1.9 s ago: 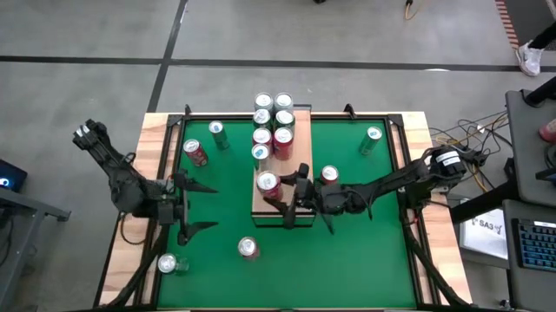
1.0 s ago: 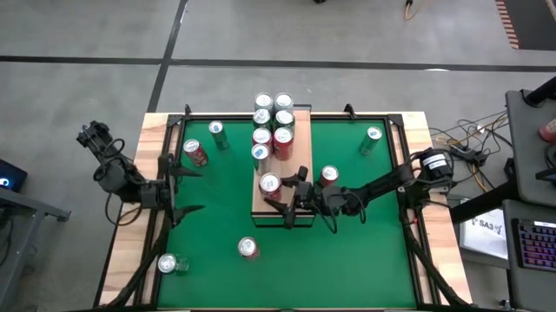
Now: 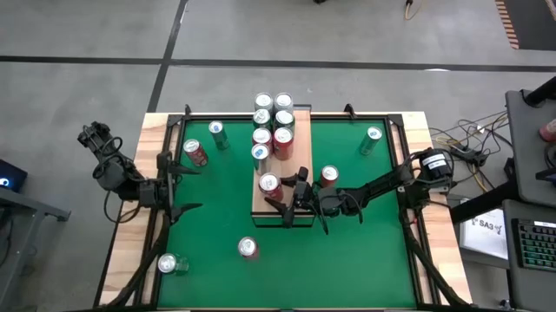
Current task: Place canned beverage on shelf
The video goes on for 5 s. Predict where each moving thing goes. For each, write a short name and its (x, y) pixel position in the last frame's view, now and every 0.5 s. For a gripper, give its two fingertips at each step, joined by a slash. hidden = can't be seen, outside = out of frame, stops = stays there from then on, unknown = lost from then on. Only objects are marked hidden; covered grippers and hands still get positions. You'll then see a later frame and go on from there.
robot's right gripper: (265, 198)/(271, 181) (266, 196)/(273, 177) (274, 192)/(281, 173) (282, 191)/(290, 174) (280, 187)/(285, 177) (282, 175)/(284, 171) (270, 172)/(270, 172) (260, 174)/(261, 174) (261, 179)/(261, 179) stops

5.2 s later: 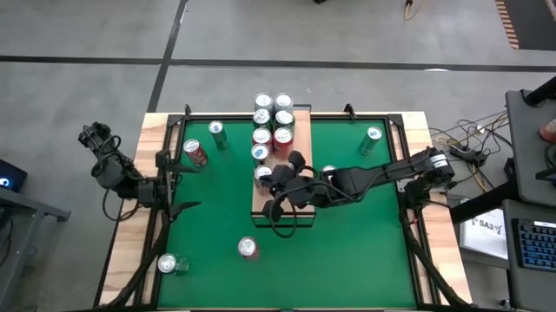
robot's left gripper: (199, 174)/(200, 202) (208, 183)/(207, 211) (228, 199)/(229, 205) (246, 193)/(246, 193) (253, 187)/(253, 187) (252, 184)/(252, 184) (251, 185)/(251, 185) (245, 180)/(245, 180) (229, 185)/(229, 185) stops
robot's right gripper: (260, 178)/(260, 178) (280, 163)/(280, 163) (280, 165)/(280, 164) (276, 167)/(276, 166) (274, 173)/(275, 173) (274, 183)/(274, 183) (275, 182)/(275, 182) (275, 188)/(275, 188) (267, 201)/(267, 201) (261, 191)/(261, 191) (261, 189)/(261, 189)

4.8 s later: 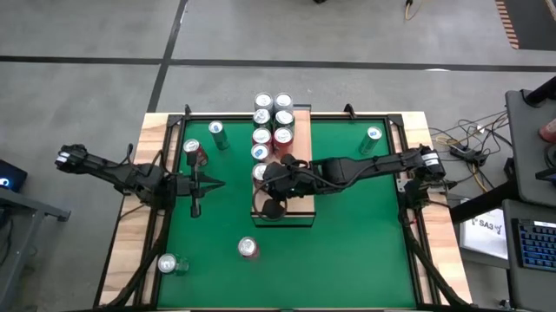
robot's left gripper: (225, 184)/(225, 184) (226, 184)/(226, 184) (226, 184)/(226, 184) (226, 184)/(226, 184) (226, 184)/(226, 184) (231, 187)/(231, 187) (239, 190)/(239, 190) stops
robot's right gripper: (261, 189)/(261, 188) (259, 187)/(259, 187) (258, 171)/(258, 171) (256, 178)/(256, 178) (257, 179)/(257, 179) (265, 169)/(265, 169) (269, 167)/(269, 167) (267, 178)/(268, 178) (267, 184)/(267, 183) (274, 166)/(274, 166) (271, 166)/(272, 165)

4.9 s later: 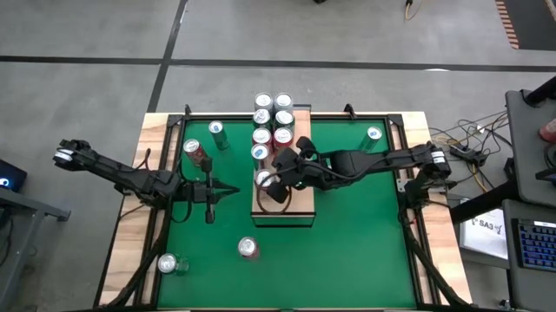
robot's left gripper: (239, 190)/(239, 190) (240, 190)/(240, 190) (243, 192)/(243, 192) (246, 192)/(246, 192) (246, 191)/(246, 191) (246, 191)/(246, 191) (246, 191)/(246, 191) (248, 191)/(248, 191) (253, 190)/(253, 190) (235, 188)/(235, 188) (222, 180)/(222, 180)
robot's right gripper: (273, 164)/(273, 164) (265, 170)/(265, 170) (263, 171)/(263, 171) (264, 198)/(264, 197) (267, 192)/(267, 192) (270, 187)/(270, 187) (289, 181)/(289, 181) (300, 181)/(300, 181) (301, 181)/(302, 181) (329, 177)/(329, 177) (334, 168)/(335, 168)

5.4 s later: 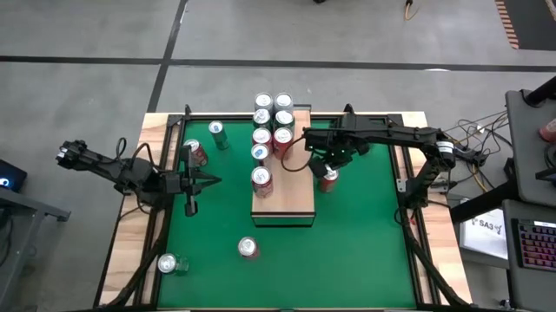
red soda can: (328, 179) (328, 179) (328, 179) (328, 179) (328, 173) (328, 167) (317, 171) (290, 193) (274, 204) (272, 202) (270, 199)
robot's left gripper: (221, 180)/(221, 180) (221, 180)/(221, 180) (221, 180)/(221, 180) (222, 180)/(222, 180) (222, 180)/(222, 180) (222, 181)/(222, 181) (232, 199)/(232, 199) (242, 215)/(242, 218) (251, 194)/(254, 216) (263, 190)/(266, 214) (267, 183)/(272, 204)
robot's right gripper: (335, 166)/(336, 165) (325, 169)/(337, 165) (323, 175)/(342, 168) (321, 177)/(339, 170) (323, 179)/(338, 174) (331, 164)/(346, 157) (316, 191)/(324, 174) (289, 225)/(293, 204) (276, 207)/(284, 189) stops

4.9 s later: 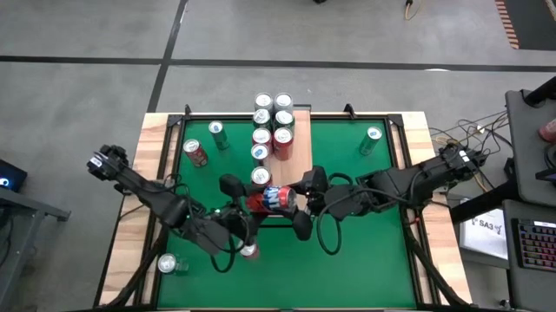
red soda can: (270, 199) (269, 199) (262, 201) (249, 201) (237, 201) (238, 199) (245, 193) (276, 162) (304, 150) (308, 149) (308, 146)
robot's left gripper: (267, 186)/(272, 208) (268, 184)/(273, 202) (262, 184)/(268, 203) (247, 189)/(251, 212) (244, 188)/(248, 212) (245, 188)/(249, 211) (243, 179)/(251, 210) (235, 173)/(244, 202) (223, 162)/(233, 191) (225, 165)/(233, 193) (221, 162)/(229, 189)
robot's right gripper: (275, 206)/(283, 189) (275, 207)/(282, 191) (277, 210)/(285, 185) (274, 223)/(277, 192) (240, 214)/(246, 183) (235, 209)/(237, 184) (237, 205)/(239, 182) (271, 170)/(275, 150) (299, 156)/(306, 140) (302, 156)/(307, 141) (303, 148)/(306, 134)

